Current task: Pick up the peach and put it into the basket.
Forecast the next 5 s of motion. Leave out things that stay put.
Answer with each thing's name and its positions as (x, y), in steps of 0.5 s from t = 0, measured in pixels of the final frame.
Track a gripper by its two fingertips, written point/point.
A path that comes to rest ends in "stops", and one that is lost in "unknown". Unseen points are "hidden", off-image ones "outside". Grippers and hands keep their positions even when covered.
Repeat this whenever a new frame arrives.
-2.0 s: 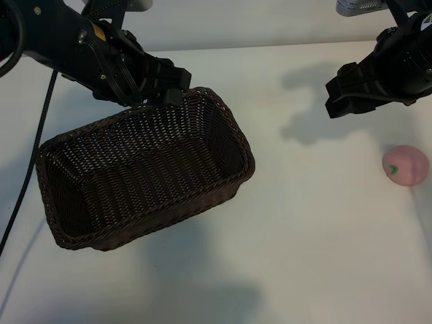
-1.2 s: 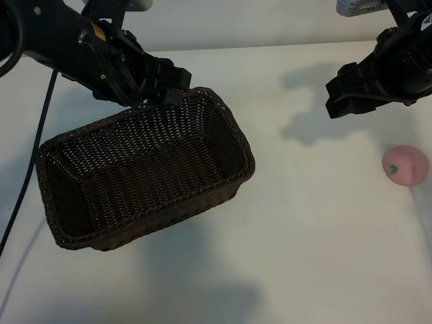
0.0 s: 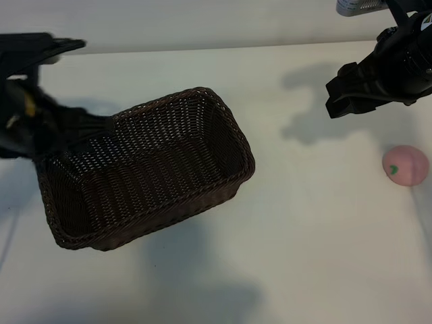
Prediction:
dark brown wicker basket: (145, 169) (145, 169) (145, 169) (145, 169) (145, 169) (145, 169) (147, 168) (153, 162) (173, 145) (187, 126) (201, 114)
robot's left gripper: (50, 143)/(89, 141) outside/(29, 182) outside/(32, 191) (25, 207)/(59, 192) (45, 216)/(76, 201) (56, 219)/(86, 206) (66, 215)/(78, 209) (71, 205)/(81, 200) (96, 185)/(103, 181) (101, 144)/(109, 141) (114, 135)/(122, 132)

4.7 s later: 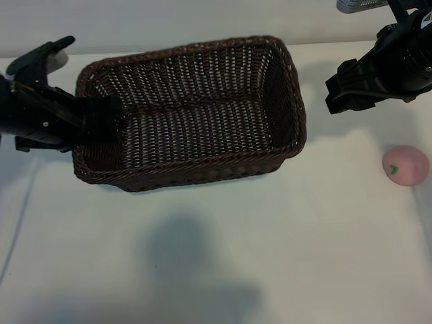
dark brown wicker basket: (190, 115) (209, 113) (217, 121) (220, 129) (220, 130) (222, 131) stops
robot's left gripper: (106, 138)/(114, 135) (127, 130)/(134, 127) (145, 137)/(152, 135) (146, 140)/(153, 138) (148, 144)/(155, 142) (148, 145)/(158, 142) (116, 136)/(149, 130) (38, 95)/(78, 92) outside outside outside

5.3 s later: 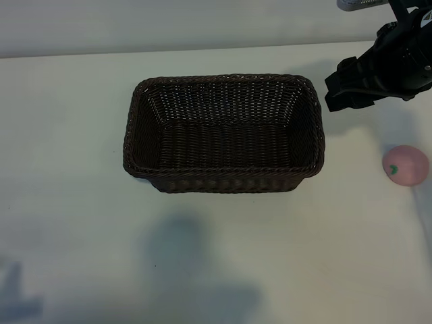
pink peach: (406, 165) (406, 165) (406, 165) (406, 165) (409, 166) (415, 168) (421, 169) (425, 142) (361, 90) (286, 100) (268, 120)
robot's right gripper: (333, 104)/(367, 95) (334, 103)/(369, 95) (388, 96)/(429, 88) (422, 116)/outside (401, 152)/outside (395, 156)/(428, 157) (418, 169)/(421, 169) (426, 137)/(429, 137) (363, 83)/(365, 83) (283, 90)/(285, 89) (260, 106)/(262, 106)

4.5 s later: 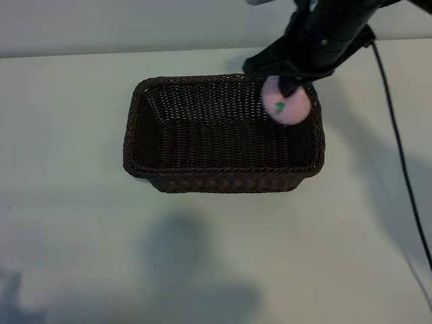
pink peach: (287, 99) (269, 119) (251, 139) (243, 148) (247, 143) stops
robot's right gripper: (285, 90)/(287, 89) (261, 104)/(263, 103) (239, 137)/(248, 134) (222, 113)/(249, 103) (265, 66)/(295, 58) (378, 31)/(411, 28) (422, 4)/outside outside outside outside outside

